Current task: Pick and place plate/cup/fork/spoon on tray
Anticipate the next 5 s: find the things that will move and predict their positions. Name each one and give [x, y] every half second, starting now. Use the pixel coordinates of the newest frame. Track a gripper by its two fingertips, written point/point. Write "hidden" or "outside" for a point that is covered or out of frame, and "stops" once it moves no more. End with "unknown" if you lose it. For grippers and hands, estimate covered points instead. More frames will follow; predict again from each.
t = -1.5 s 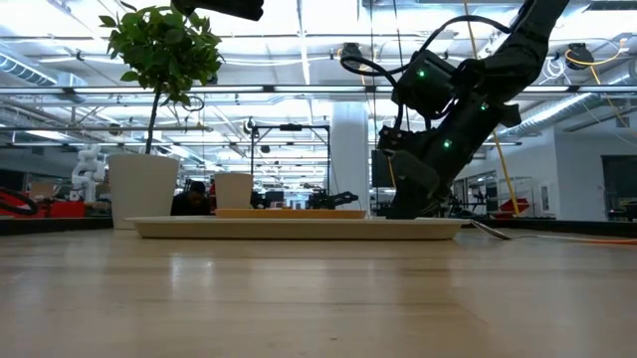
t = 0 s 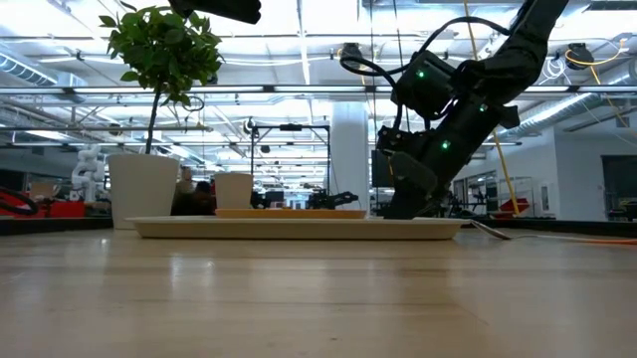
metal fork with orange handle: [555, 236] [555, 236] [555, 236] [555, 236] [555, 236] [549, 231] [512, 200] [435, 145] [388, 141] [379, 177] [380, 197]
robot's left gripper: [260, 20]/[259, 12] [259, 20]/[259, 12] [258, 20]/[257, 12] [257, 12]/[256, 2] [258, 9]/outside [261, 11]/[259, 2] [259, 10]/outside [252, 0]/outside outside outside outside
robot's right gripper: [385, 230]/[385, 230] [381, 226]/[381, 226] [409, 176]/[409, 176] [509, 178]/[509, 178] [533, 226]/[531, 222] [536, 236]/[535, 236] [505, 192]/[505, 192] [407, 126]/[407, 126] [379, 119]/[379, 120] [377, 169]/[377, 169] [386, 196]/[386, 196]

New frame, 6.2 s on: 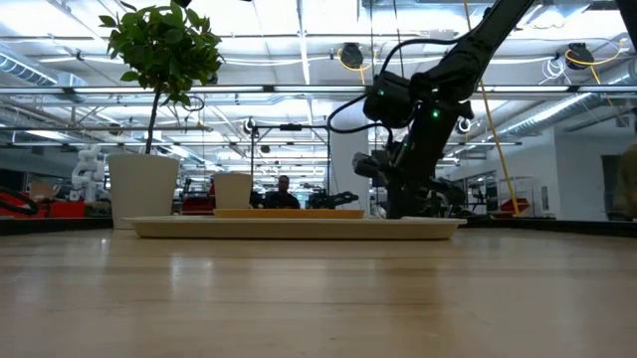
robot's left gripper: outside outside outside outside [264, 1]/outside [238, 40]/[237, 38] [236, 48]/[236, 48] stops
robot's right gripper: [388, 218]/[388, 218] [392, 219]/[392, 219] [389, 218]/[395, 220] [355, 150]/[360, 153] [362, 34]/[361, 37] [429, 37]/[429, 37] [490, 66]/[490, 66] [510, 57]/[510, 57] [513, 63]/[513, 63] [512, 87]/[512, 87] [512, 90]/[512, 90]

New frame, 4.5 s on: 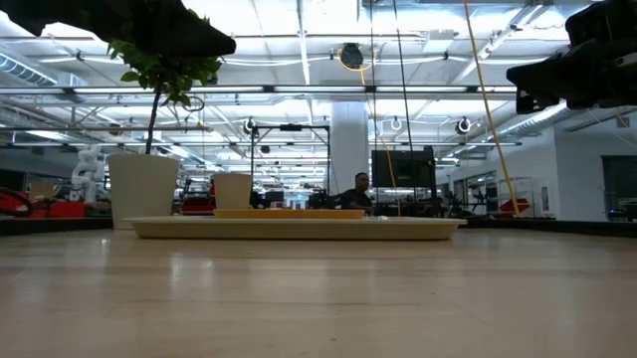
robot's left gripper: [236, 48]/[235, 46] [235, 50]/[235, 48] [218, 98]/[218, 97] [185, 101]/[184, 100] [169, 58]/[167, 57] [149, 47]/[147, 46] [155, 71]/[154, 70] [156, 89]/[155, 89] stops
robot's right gripper: [512, 87]/[512, 87] [512, 90]/[512, 90] [511, 70]/[511, 70] stops

